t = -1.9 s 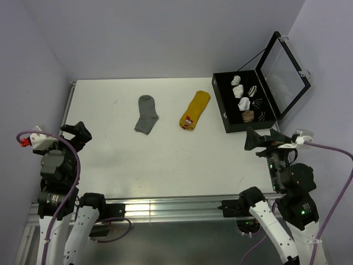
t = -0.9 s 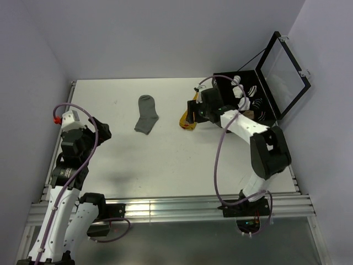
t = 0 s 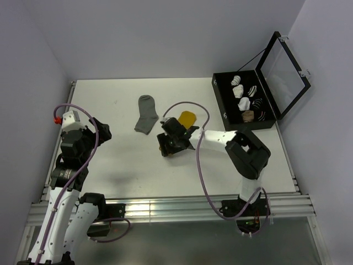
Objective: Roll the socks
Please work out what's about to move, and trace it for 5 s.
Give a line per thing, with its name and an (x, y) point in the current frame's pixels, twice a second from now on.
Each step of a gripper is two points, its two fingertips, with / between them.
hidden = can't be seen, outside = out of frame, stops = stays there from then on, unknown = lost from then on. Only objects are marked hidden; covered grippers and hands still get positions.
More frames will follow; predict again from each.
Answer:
yellow sock: (178, 132) (175, 136) stops
robot's left gripper: (89, 134)/(107, 125) (90, 134)/(108, 125) (90, 134)/(108, 126) (91, 134)/(109, 126) (105, 138)/(121, 130) (133, 149)/(146, 140) (146, 155)/(156, 146) (147, 154)/(155, 147) (150, 154)/(155, 149) (153, 150)/(153, 150) (153, 151)/(153, 151)
robot's right gripper: (163, 154)/(173, 150) (166, 155)/(173, 149) (164, 161)/(169, 154) (161, 161)/(163, 158) (160, 159)/(160, 159) (160, 158)/(160, 158) (161, 156)/(161, 156) (161, 158)/(161, 158) (161, 158)/(161, 158) (159, 158)/(161, 157) (158, 158)/(163, 154)

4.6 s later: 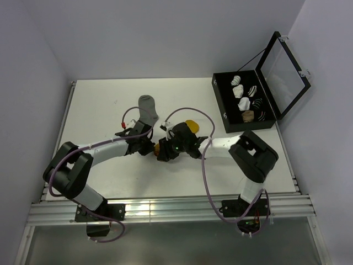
robot's left gripper: (153, 149)/(154, 149) (153, 151)/(153, 150) (152, 151)/(152, 151) (151, 151)/(152, 150) (151, 151)/(151, 150) (151, 150)/(151, 150) (145, 149)/(150, 143) (148, 152)/(155, 144) (151, 154)/(156, 149) (153, 151)/(156, 149) (155, 150)/(159, 148)
robot's right gripper: (157, 159)/(162, 156) (157, 158)/(163, 153) (156, 162)/(161, 156) (154, 158)/(160, 152) (155, 160)/(160, 154) (157, 159)/(157, 159) (160, 155)/(160, 155) (164, 154)/(164, 154) stops

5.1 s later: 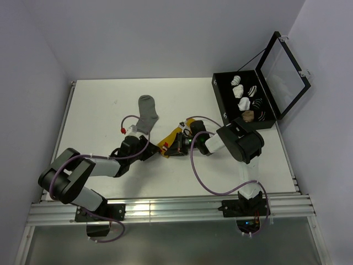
robot's left gripper: (156, 151)/(159, 148) (157, 150)/(159, 148) (159, 149)/(161, 147) (157, 148)/(160, 146) (161, 147)/(163, 145) (162, 147)/(163, 146) stops
robot's right gripper: (165, 154)/(165, 154) (165, 154)/(165, 154) (165, 154)/(165, 154) (165, 154)/(165, 154) (165, 154)/(165, 154) (166, 153)/(166, 153) (169, 146)/(174, 144) (163, 157)/(167, 152) (165, 156)/(169, 150) (164, 153)/(168, 148) (162, 151)/(166, 146)

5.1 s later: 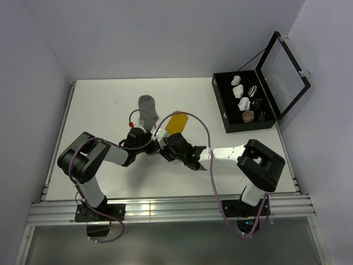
yellow sock: (173, 131) (172, 131) (171, 131) (170, 133) (168, 137) (167, 141) stops
robot's left gripper: (164, 145)/(165, 144) (164, 145)/(165, 144) (163, 145)/(164, 144) (162, 144)/(163, 143) (149, 139)/(155, 134) (144, 147)/(149, 142) (154, 149)/(159, 146) (149, 146)/(156, 141) (148, 157)/(156, 150) stops
robot's right gripper: (162, 152)/(166, 146) (161, 155)/(166, 149) (163, 154)/(168, 149) (165, 151)/(168, 149) (163, 154)/(163, 154) (161, 158)/(161, 158) stops

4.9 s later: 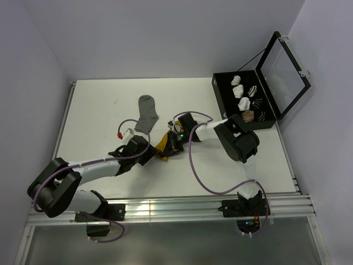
robot's left gripper: (151, 156)/(157, 150) (152, 155)/(158, 149) (154, 154)/(157, 151) (157, 152)/(157, 151) (156, 151)/(157, 151) (156, 149)/(156, 149) (156, 149)/(157, 148) (156, 149)/(157, 148) (156, 149)/(157, 148) (156, 148)/(156, 148) (148, 149)/(155, 144)
robot's right gripper: (163, 157)/(163, 157) (163, 157)/(163, 157) (163, 157)/(163, 157) (165, 154)/(169, 153) (163, 156)/(168, 150) (159, 157)/(165, 151) (160, 157)/(165, 151) (158, 155)/(163, 150) (157, 153)/(159, 151) (157, 155)/(160, 152) (159, 150)/(159, 150)

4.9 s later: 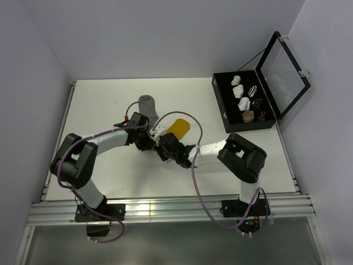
yellow sock: (173, 136) (172, 137) (172, 137) (173, 137) (174, 137) (178, 138) (181, 137) (181, 137) (178, 138) (168, 137) (169, 136)
robot's left gripper: (151, 148)/(155, 146) (143, 148)/(151, 139) (153, 153)/(161, 145) (156, 152)/(163, 144) (159, 149)/(163, 144) (162, 146)/(163, 145) (162, 143)/(163, 143) (161, 143)/(163, 143) (157, 144)/(159, 143) (146, 152)/(154, 146) (145, 152)/(153, 144)
robot's right gripper: (159, 151)/(159, 151) (163, 150)/(163, 150) (166, 151)/(166, 151) (166, 151)/(166, 151) (166, 150)/(166, 150) (169, 148)/(174, 147) (165, 151)/(173, 145) (162, 153)/(169, 147) (163, 149)/(164, 149) (161, 152)/(161, 152) (164, 150)/(164, 150)

